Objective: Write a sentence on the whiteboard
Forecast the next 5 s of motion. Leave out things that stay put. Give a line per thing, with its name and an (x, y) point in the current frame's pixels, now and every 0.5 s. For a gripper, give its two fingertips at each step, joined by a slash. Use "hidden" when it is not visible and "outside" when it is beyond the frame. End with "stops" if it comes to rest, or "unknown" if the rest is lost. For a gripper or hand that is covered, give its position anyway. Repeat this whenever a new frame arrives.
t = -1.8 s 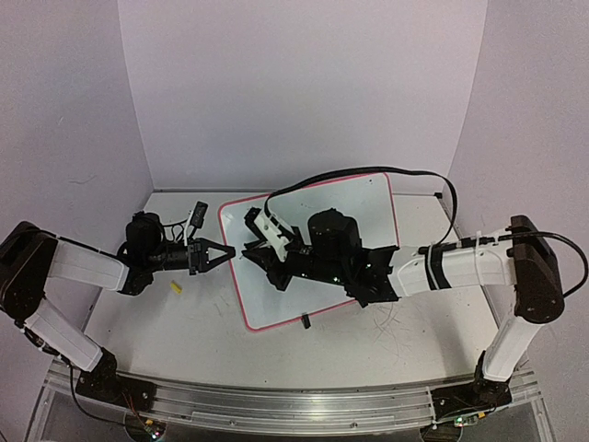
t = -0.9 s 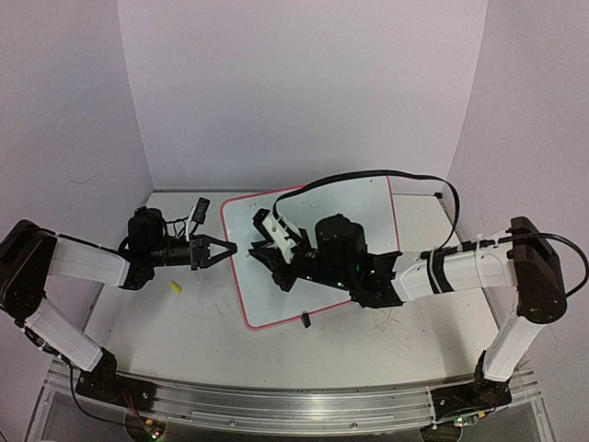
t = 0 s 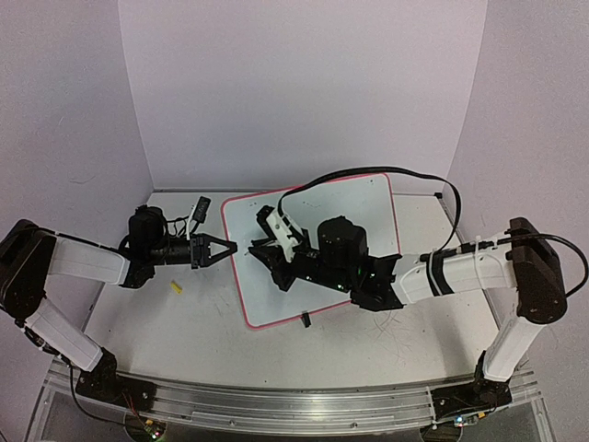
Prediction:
yellow marker: (265, 252) (264, 254) (265, 254) (265, 252) (261, 249) (260, 247) (258, 245) (257, 246) (257, 246) (257, 253) (257, 262)

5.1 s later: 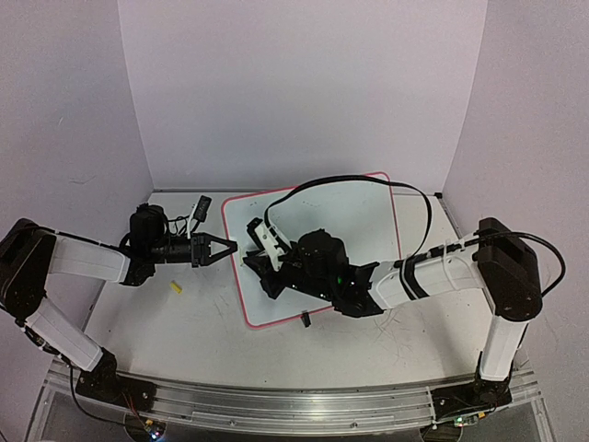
yellow marker: (257, 263) (259, 257) (259, 248) (258, 244) (256, 245) (254, 246) (258, 246) (261, 247) (262, 249) (261, 255) (256, 266)
right gripper: (247, 252)/(243, 260) (248, 246)/(243, 253) (248, 237)/(243, 243) (247, 233)/(242, 240) (245, 234)/(241, 241) (244, 235)/(240, 241) (249, 235)/(243, 242) (253, 236)/(247, 243) (253, 238)/(248, 245) (252, 243)/(247, 249) (247, 255)/(242, 261)

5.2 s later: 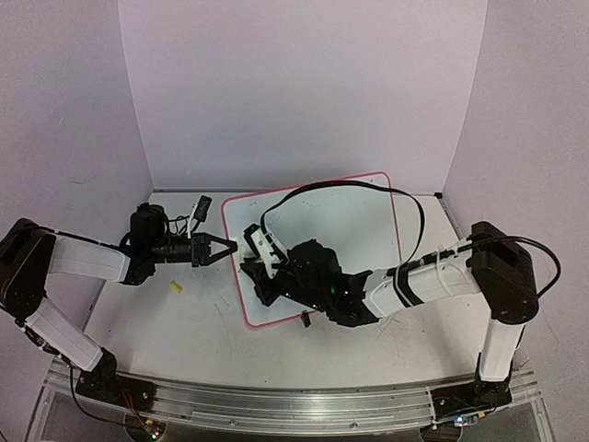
yellow marker: (254, 270) (266, 249) (265, 249) (264, 251) (264, 252) (265, 256) (264, 259) (264, 259) (264, 256) (270, 254) (276, 253)
right gripper: (245, 259)/(240, 265) (255, 239)/(250, 245) (256, 239)/(251, 245) (255, 240)/(250, 247) (255, 241)/(251, 248) (256, 245)/(251, 252) (255, 248)/(250, 254) (255, 248)/(250, 254) (254, 245)/(250, 251) (261, 243)/(257, 249) (268, 242)/(263, 248)

